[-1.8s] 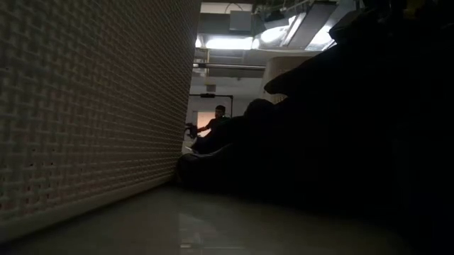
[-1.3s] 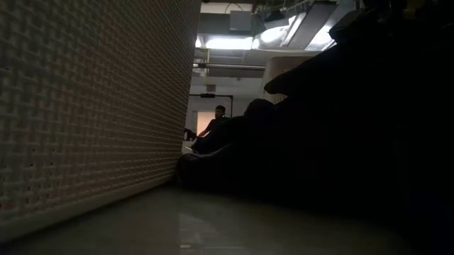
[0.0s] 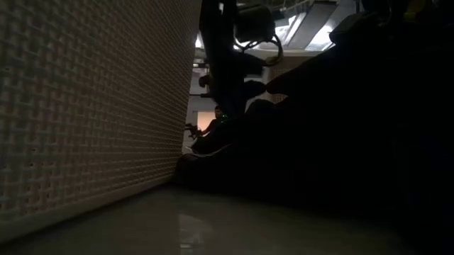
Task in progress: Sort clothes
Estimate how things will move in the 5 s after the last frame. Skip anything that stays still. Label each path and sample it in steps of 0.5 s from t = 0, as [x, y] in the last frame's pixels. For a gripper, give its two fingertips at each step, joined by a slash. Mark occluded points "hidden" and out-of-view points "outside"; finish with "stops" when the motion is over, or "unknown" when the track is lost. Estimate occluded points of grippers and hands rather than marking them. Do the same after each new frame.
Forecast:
beige sock: hidden hidden hidden hidden hidden hidden [238, 97] [240, 62] hidden hidden hidden
left gripper: [231, 122]/[245, 113] [231, 132]/[249, 126] [235, 135]/[249, 131] [239, 134]/[246, 132] [242, 124]/[246, 122] [243, 102]/[247, 99] [244, 79]/[249, 76] [237, 41]/[243, 38] outside outside outside
right gripper: [312, 81]/[323, 85] [312, 81]/[323, 85] [312, 81]/[323, 85] [312, 81]/[323, 85] [312, 81]/[323, 85] [312, 81]/[323, 85] [312, 81]/[323, 85] [312, 81]/[323, 85] [312, 81]/[323, 85] [306, 84]/[316, 88] [289, 89]/[298, 97]

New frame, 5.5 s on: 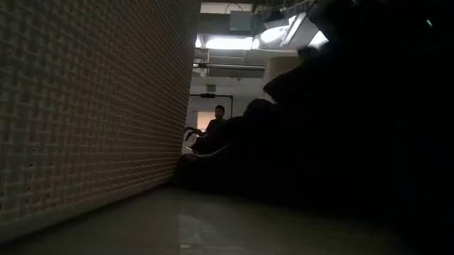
small white cloth: hidden hidden hidden hidden [224, 115] [236, 71] hidden hidden hidden hidden hidden
right gripper: [272, 95]/[280, 105] [231, 92]/[236, 105] [232, 123]/[240, 131] [238, 131]/[243, 133] [233, 105]/[238, 107] [252, 30]/[256, 32] [285, 37]/[291, 40] [319, 45]/[325, 48] [338, 59]/[348, 63] [338, 74]/[353, 78] [346, 66]/[361, 69]

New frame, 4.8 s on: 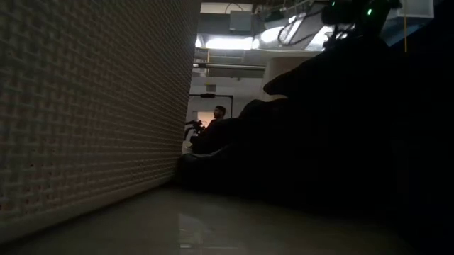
right gripper: [340, 74]/[356, 78] [353, 53]/[367, 57] [360, 20]/[365, 24] [404, 60]/[415, 65] [389, 82]/[401, 86] [375, 100]/[389, 104] [387, 100]/[401, 103] [408, 97]/[420, 100] [406, 89]/[414, 91] [400, 64]/[407, 66] [394, 39]/[400, 41]

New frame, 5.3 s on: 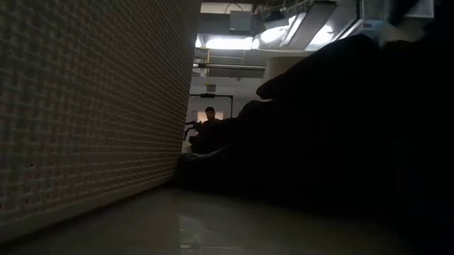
white garment: [399, 41] [350, 39] [318, 37] [292, 33] [267, 23] [251, 16] [268, 36] [271, 41] [267, 32] [270, 17] [282, 17]
pink cloth: hidden [325, 18] [347, 24] [332, 41] [292, 28] [252, 24] [252, 47] [251, 60] [252, 68] [252, 85] [252, 98]

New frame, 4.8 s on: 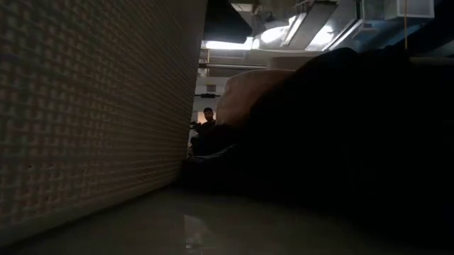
white garment: [273, 6] [297, 34] [301, 44] hidden hidden hidden hidden hidden hidden hidden hidden
pink cloth: [252, 98] [252, 98] [252, 98] [252, 98] [252, 98] [252, 98] [250, 100] [244, 108] [243, 110] [243, 111] [255, 84]
right gripper: outside outside [301, 28]/[306, 30] outside outside outside [262, 33]/[269, 57] [255, 87]/[252, 115] [259, 91]/[251, 116] [249, 99]/[251, 116] [243, 52]/[247, 57]

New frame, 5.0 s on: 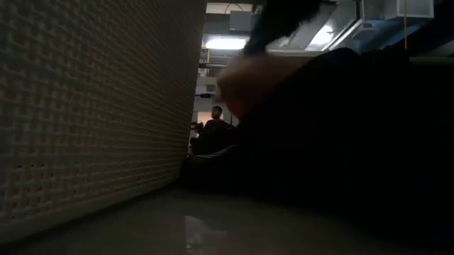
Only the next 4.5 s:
pink cloth: [255, 84] [226, 14] hidden hidden hidden hidden hidden hidden hidden hidden

